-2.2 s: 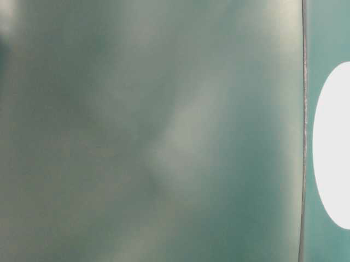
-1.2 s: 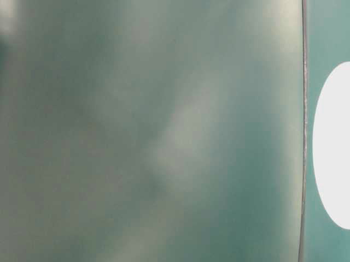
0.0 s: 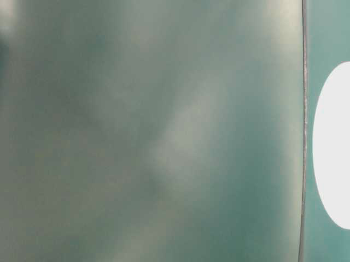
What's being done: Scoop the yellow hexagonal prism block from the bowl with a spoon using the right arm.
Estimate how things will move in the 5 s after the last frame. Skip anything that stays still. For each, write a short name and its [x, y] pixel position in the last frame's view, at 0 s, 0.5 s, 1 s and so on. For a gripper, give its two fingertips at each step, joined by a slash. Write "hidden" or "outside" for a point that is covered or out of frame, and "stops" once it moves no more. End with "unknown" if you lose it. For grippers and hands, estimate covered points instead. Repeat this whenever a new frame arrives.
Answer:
red plastic spoon: hidden hidden hidden hidden [275, 64] [291, 73] [308, 81] [312, 72] [310, 82] [320, 78] [327, 82]
robot's right gripper: outside outside outside outside [232, 31]/[237, 39] [236, 51]/[241, 54] [283, 67]/[285, 65] [294, 61]/[291, 58] [295, 73]/[291, 69] [311, 65]/[305, 62] [328, 74]/[320, 71]

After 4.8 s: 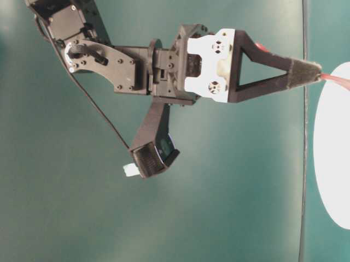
red plastic spoon: [326, 77] [330, 89] [329, 105] [319, 129] [292, 139] [295, 106] [305, 87] [317, 82] [326, 90] [332, 100] [331, 116]
robot's right gripper: [323, 72]/[315, 69] [329, 82]/[321, 78] [326, 107]/[318, 101] [316, 130]/[309, 122] [272, 135]/[268, 127] [273, 87]/[269, 84] [300, 65]/[293, 60] [310, 84]/[302, 77] [322, 97]/[313, 88] [329, 110]/[319, 100] [326, 130]/[317, 118]

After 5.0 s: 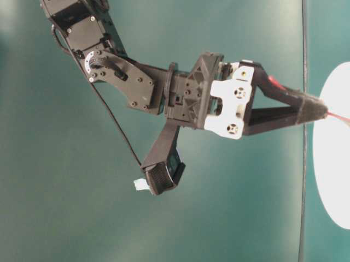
red plastic spoon: [331, 115] [327, 134] [333, 138] [333, 136] [332, 133] [331, 130] [334, 125] [336, 116] [319, 112] [254, 113] [238, 108]
yellow hexagonal block: hidden hidden hidden hidden hidden [349, 187] [349, 182] [349, 173] [329, 165] [255, 161] [239, 154]
white bowl: [336, 145] [335, 147] [333, 153] [333, 152] [335, 149] [336, 146] stops
robot's right gripper: [326, 128]/[317, 116] [319, 148]/[311, 134] [323, 152]/[316, 137] [329, 146]/[322, 131] [327, 142]/[321, 127] [322, 139]/[318, 125] [327, 136]/[323, 122] [327, 120]/[324, 107] [311, 108]/[310, 98] [227, 99]/[236, 92] [217, 93]/[227, 87]

